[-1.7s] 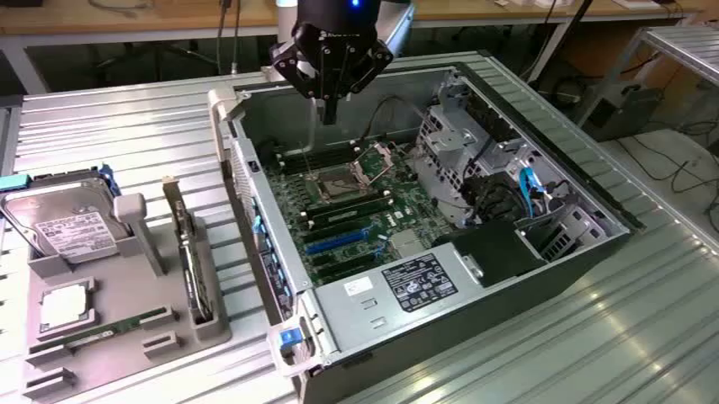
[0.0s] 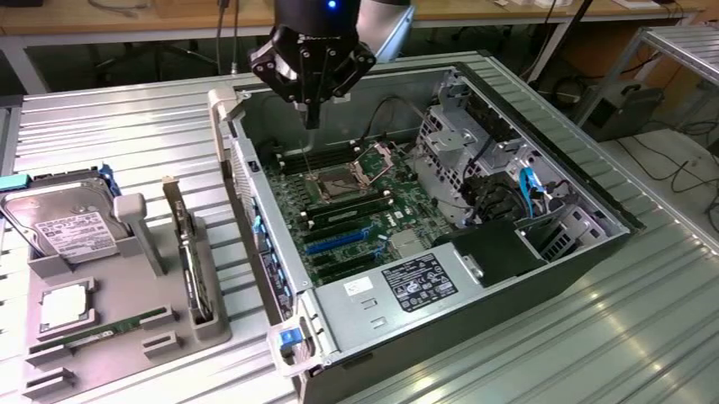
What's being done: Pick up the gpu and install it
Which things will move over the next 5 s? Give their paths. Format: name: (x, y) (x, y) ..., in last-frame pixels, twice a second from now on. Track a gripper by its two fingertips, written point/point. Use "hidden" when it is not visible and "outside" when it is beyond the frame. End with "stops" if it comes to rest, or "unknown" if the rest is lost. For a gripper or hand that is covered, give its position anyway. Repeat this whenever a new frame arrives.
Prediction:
gripper: (312, 124)/(312, 124) (287, 132)/(287, 132) (263, 140)/(263, 140) (244, 149)/(243, 149) (223, 163)/(223, 163) (205, 176)/(204, 176) (180, 193)/(179, 193) (169, 201)/(168, 201) (169, 201)/(168, 201) (169, 201)/(168, 201) (176, 200)/(161, 202)

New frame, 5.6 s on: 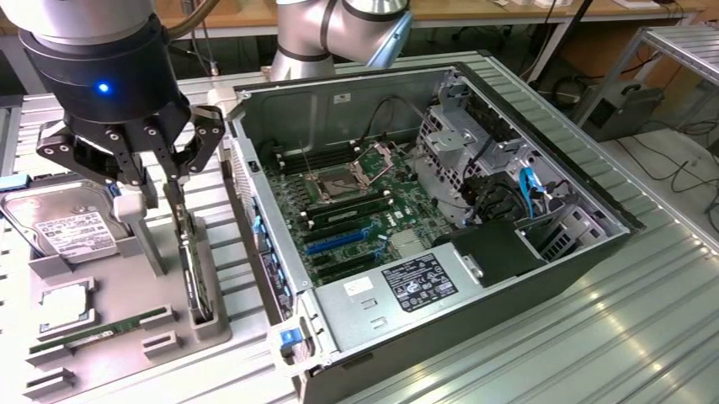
gripper: (180, 199)/(157, 203) (185, 201)/(154, 207) (187, 207)/(157, 213) (189, 217)/(160, 222) (190, 223)/(162, 229) (190, 231)/(162, 236) (191, 235)/(164, 241) (194, 240)/(167, 246) (196, 246)/(169, 252) (198, 251)/(171, 257) (199, 256)/(174, 263)

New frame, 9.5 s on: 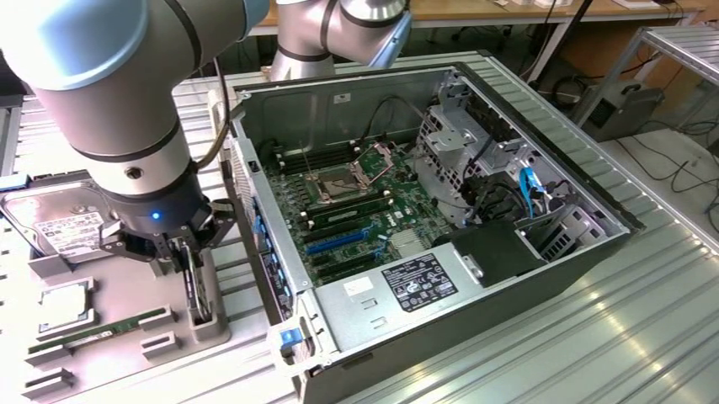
graphics card: (190, 263) (189, 259) (187, 251) (184, 239) (183, 225) (188, 211) (198, 197) (208, 183) (223, 171) (251, 162) (284, 156)
gripper: (199, 263)/(185, 266) (199, 259)/(185, 263) (197, 251)/(182, 255) (191, 238)/(176, 242) (188, 225)/(172, 230) (190, 207)/(173, 211) (198, 191)/(180, 195) (210, 176)/(191, 180) (227, 157)/(208, 160) (254, 146)/(235, 149) (285, 141)/(267, 143)

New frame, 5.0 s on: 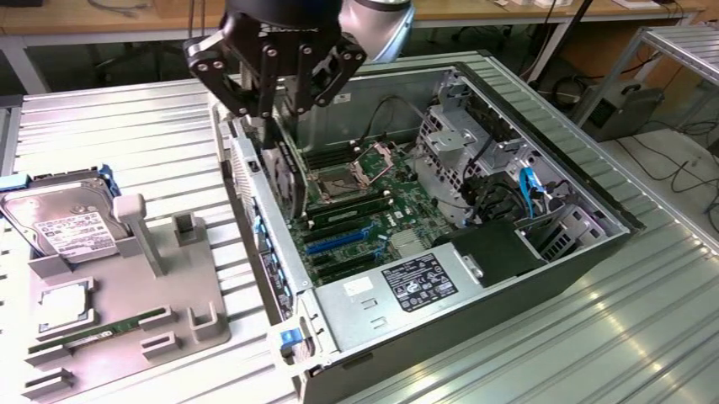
graphics card: (284, 156) (307, 156) (330, 156) (352, 156) (370, 156) (375, 156) (379, 156) stops
gripper: (285, 141)/(267, 143) (311, 137)/(294, 140) (337, 140)/(322, 142) (359, 143)/(344, 145) (381, 146)/(368, 148) (394, 149)/(381, 151) stops

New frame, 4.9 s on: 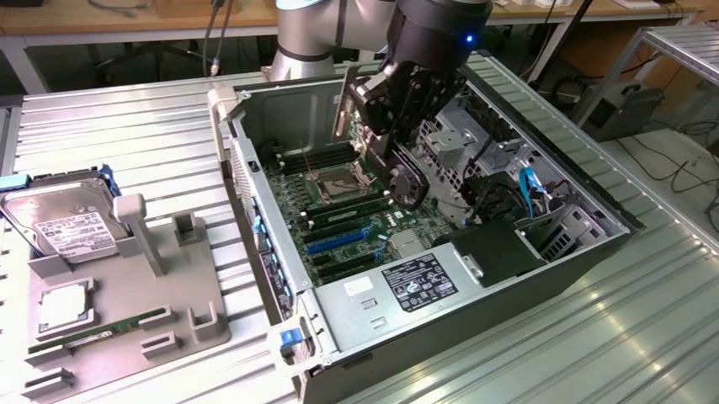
graphics card: (383, 155) (381, 155) (380, 155) (379, 156) (378, 159) (377, 161) (376, 163) (375, 165) (374, 168) (373, 171) (372, 173)
gripper: (394, 149)/(382, 152) (393, 149)/(383, 154) (393, 149)/(384, 155) (393, 150)/(385, 157) (392, 152)/(386, 160) (391, 153)/(387, 162) (390, 155)/(388, 164) (389, 157)/(388, 166) (388, 158)/(389, 168) (387, 161)/(389, 171) (386, 164)/(389, 174)

